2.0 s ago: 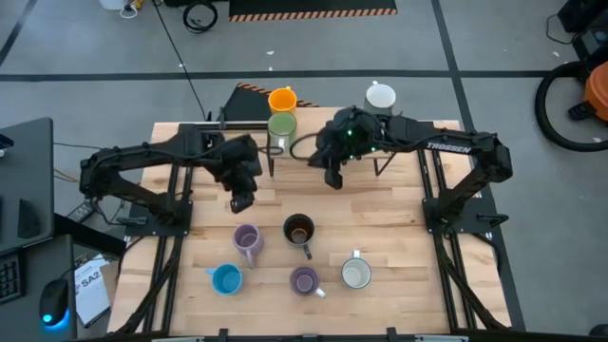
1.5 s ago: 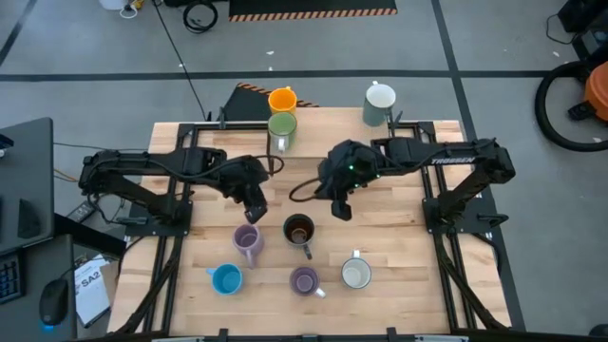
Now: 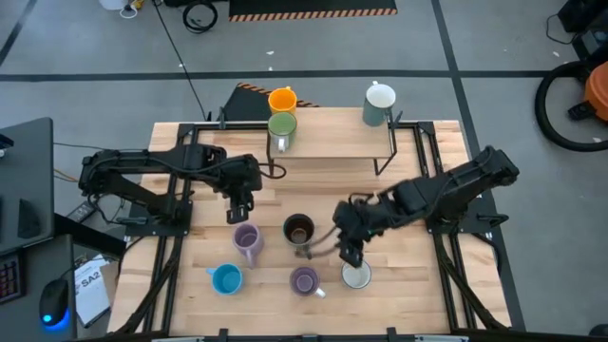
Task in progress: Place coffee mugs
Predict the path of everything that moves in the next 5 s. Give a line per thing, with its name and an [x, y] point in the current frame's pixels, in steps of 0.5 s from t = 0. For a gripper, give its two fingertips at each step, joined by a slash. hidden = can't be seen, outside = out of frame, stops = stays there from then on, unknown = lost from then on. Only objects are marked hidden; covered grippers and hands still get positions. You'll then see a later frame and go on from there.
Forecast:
robot's left gripper: [252, 198]/[252, 202] [249, 184]/[250, 187] [241, 167]/[242, 171] [240, 165]/[241, 169] [240, 166]/[241, 169] [240, 166]/[241, 169] [240, 167]/[241, 170] [243, 169]/[243, 173] [244, 164]/[245, 167] [246, 153]/[248, 156] [255, 152]/[257, 155]
robot's right gripper: [335, 246]/[337, 238] [345, 281]/[347, 272] [351, 290]/[353, 280] [353, 291]/[354, 282] [353, 292]/[354, 282] [354, 288]/[354, 283] [362, 283]/[362, 280] [365, 253]/[365, 251] [356, 211]/[354, 209] [348, 174]/[347, 172] [350, 142]/[349, 140]

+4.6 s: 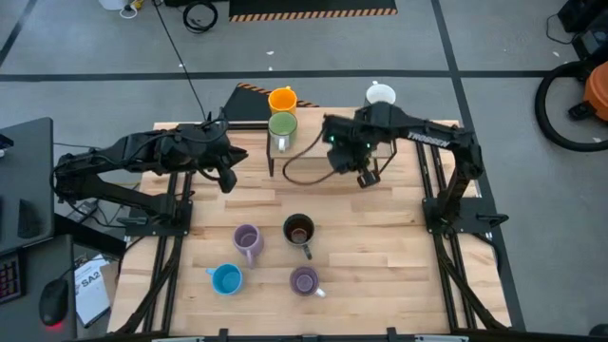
white patterned mug: hidden hidden hidden [347, 124] [346, 122] [346, 117] [346, 112] [349, 107] stops
robot's left gripper: [246, 152]/[248, 155] [258, 154]/[260, 157] [263, 156]/[264, 159] [263, 158]/[265, 161] [263, 156]/[265, 159] [262, 155]/[263, 157] [258, 149]/[260, 152] [259, 148]/[260, 151] [259, 147]/[261, 150] [265, 137]/[266, 140] [259, 178]/[259, 182]
robot's right gripper: [348, 167]/[347, 165] [350, 138]/[349, 136] [346, 141]/[345, 139] [347, 142]/[346, 139] [350, 136]/[348, 127] [346, 131]/[346, 121] [345, 122]/[346, 112] [347, 115]/[348, 105] [349, 111]/[351, 101] [347, 112]/[349, 102] [333, 110]/[337, 100]

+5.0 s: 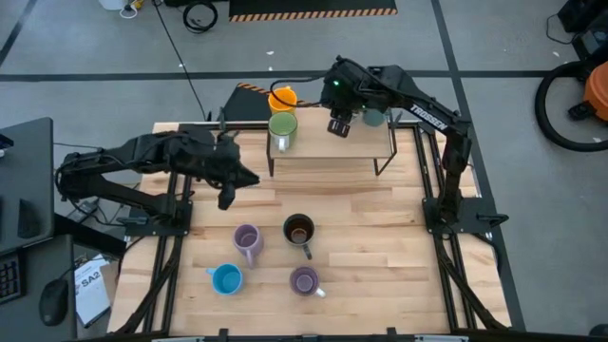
blue mug: [226, 278] [226, 278] [226, 278] [226, 278] [226, 278] [226, 278] [226, 278] [226, 278] [226, 278] [219, 270] [215, 251]
robot's left gripper: [259, 178]/[259, 182] [240, 200]/[240, 203] [232, 223]/[232, 226] [236, 235]/[237, 238] [235, 262]/[236, 265] [239, 275]/[242, 277] [231, 281]/[241, 285] [234, 278]/[242, 282] [236, 281]/[238, 282] [226, 281]/[227, 282] [213, 258]/[214, 259]
robot's right gripper: [333, 110]/[337, 100] [314, 146]/[319, 136] [303, 179]/[307, 168] [301, 221]/[303, 209] [309, 257]/[309, 242] [310, 266]/[309, 251] [310, 267]/[309, 252] [299, 271]/[298, 256] [299, 271]/[298, 256] [309, 272]/[307, 258] [320, 269]/[318, 255]

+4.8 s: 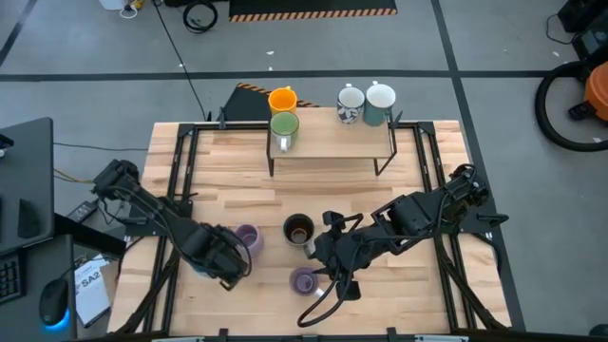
blue mug: [209, 261] [223, 236] [238, 212] [257, 193] [275, 193] hidden hidden hidden hidden hidden [301, 198]
robot's left gripper: [215, 269]/[216, 270] [213, 238]/[214, 240] [221, 208]/[222, 209] [252, 199]/[252, 201] [265, 202]/[265, 203] [277, 203]/[277, 204] [285, 204]/[284, 206] [289, 203]/[288, 205] [293, 201]/[289, 207] [289, 193]/[284, 200] [285, 189]/[284, 200]
robot's right gripper: [313, 273]/[311, 258] [333, 254]/[331, 240] [323, 219]/[323, 206] [329, 194]/[331, 182] [331, 190]/[333, 179] [334, 198]/[337, 187] [338, 206]/[342, 194] [339, 212]/[342, 199] [340, 214]/[343, 201] stops

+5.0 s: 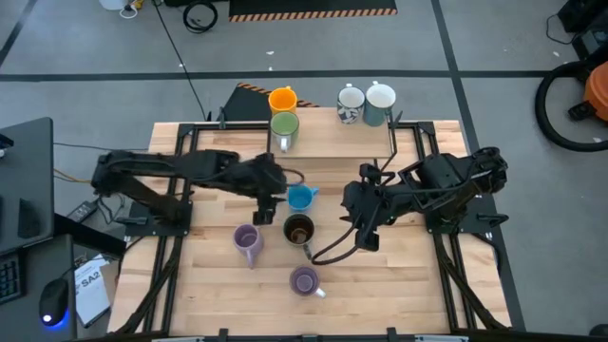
robot's left gripper: [285, 189]/[284, 200] [272, 194]/[275, 203] [255, 197]/[258, 209] [235, 191]/[236, 202] [228, 201]/[229, 210] [214, 207]/[213, 215] [208, 200]/[207, 207] [208, 195]/[206, 201] [208, 195]/[206, 201] [208, 192]/[206, 199] [208, 186]/[207, 193]
robot's right gripper: [341, 218]/[342, 205] [319, 216]/[319, 203] [292, 204]/[295, 193] [281, 202]/[286, 194] [282, 201]/[287, 192] [282, 201]/[287, 193] [285, 208]/[290, 200] [289, 205]/[294, 198] [294, 204]/[296, 200] [304, 204]/[305, 202] [318, 205]/[317, 203]

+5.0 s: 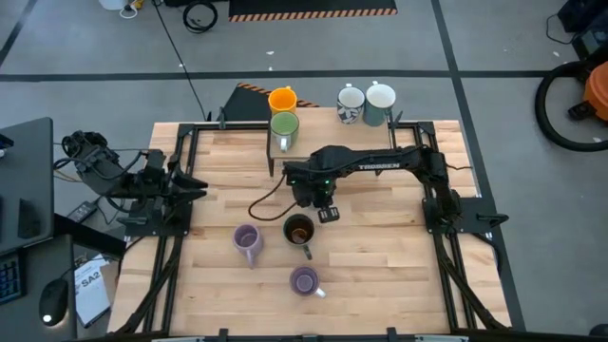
blue mug: hidden [321, 181] [323, 166] [325, 142] [323, 113] [323, 127] [324, 128] [325, 130] [325, 131] [324, 128] [323, 125]
robot's left gripper: [208, 186]/[207, 193] [208, 180]/[208, 187] [209, 177]/[208, 183] [211, 164]/[211, 170] [217, 162]/[218, 168] [219, 159]/[220, 165] [220, 163]/[221, 169] stops
robot's right gripper: [318, 205]/[317, 203] [325, 200]/[324, 198] [326, 176]/[325, 173] [329, 157]/[328, 154] [328, 130]/[328, 127] [326, 141]/[325, 139] [326, 142]/[325, 140] [328, 141]/[327, 139] [328, 146]/[327, 142] [330, 141]/[327, 132] [325, 132]/[323, 122]

